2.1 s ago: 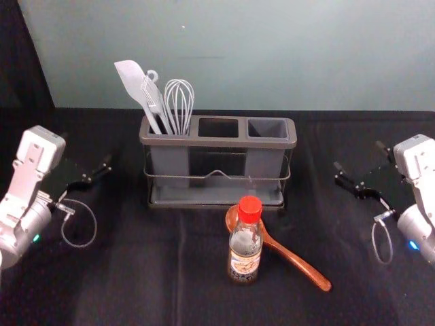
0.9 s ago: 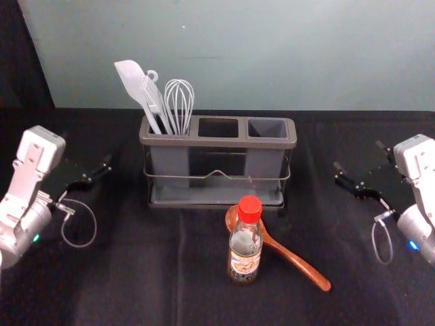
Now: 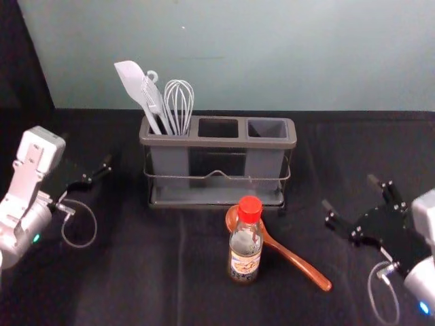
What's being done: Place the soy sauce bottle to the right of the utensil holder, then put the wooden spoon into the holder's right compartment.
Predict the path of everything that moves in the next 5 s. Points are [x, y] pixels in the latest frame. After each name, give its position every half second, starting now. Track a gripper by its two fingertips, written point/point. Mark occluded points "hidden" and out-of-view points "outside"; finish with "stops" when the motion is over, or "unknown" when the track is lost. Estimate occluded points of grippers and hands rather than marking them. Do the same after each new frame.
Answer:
soy sauce bottle with red cap: [245, 242] [245, 242] [245, 242] [245, 242] [245, 242] [245, 241] [288, 226] [331, 202] [327, 175] [318, 164] [314, 164]
robot's right gripper: [328, 206]/[371, 181] [297, 234]/[341, 205] [250, 239]/[291, 205] [223, 219]/[263, 188] [227, 213]/[255, 191] [235, 208]/[250, 196] [278, 192]/[295, 180] [335, 168]/[351, 159] [329, 141]/[345, 132] [317, 131]/[331, 124] [312, 130]/[328, 123]

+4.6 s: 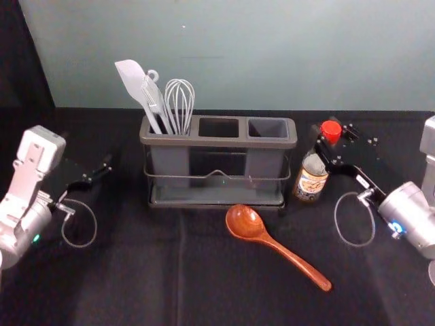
robot's right gripper: [317, 129]/[331, 122] [310, 131]/[329, 121] [315, 124]/[353, 106] [276, 172]/[314, 146] [253, 203]/[288, 177] [253, 203]/[289, 176] [247, 224]/[279, 198] [247, 241]/[276, 213] [233, 239]/[261, 212] [229, 234]/[257, 208] [229, 236]/[257, 210]

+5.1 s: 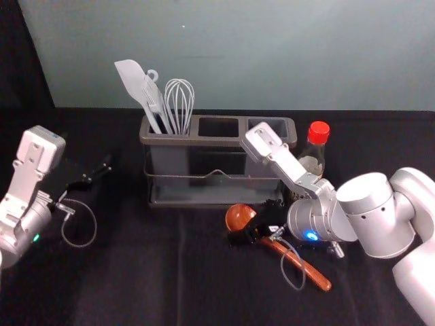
wooden spoon: [272, 244] [272, 244] [272, 244] [271, 244] [281, 238] [309, 190] [327, 159] [329, 154] [322, 125] [290, 59] [272, 44]
robot's right gripper: [229, 236]/[257, 210] [230, 237]/[258, 211] [229, 237]/[257, 212] [230, 235]/[254, 214] [239, 224]/[265, 202] [269, 174]/[301, 151] [298, 125]/[335, 103] [297, 126]/[333, 104] [292, 107]/[329, 85] [256, 21]/[292, 1] [247, 9]/outside

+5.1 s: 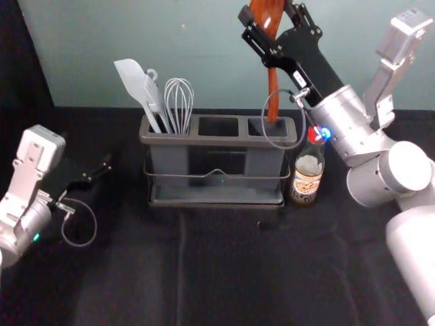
wooden spoon: [270, 43] [267, 65] [264, 86] [260, 113] [257, 129] stops
robot's right gripper: [247, 13]/outside [239, 53]/[271, 40] [236, 73]/[268, 59] [238, 72]/[273, 56] [251, 35]/[295, 14] [306, 4]/outside [352, 37]/[400, 17] [346, 105]/[387, 88] [336, 121]/[375, 105] stops

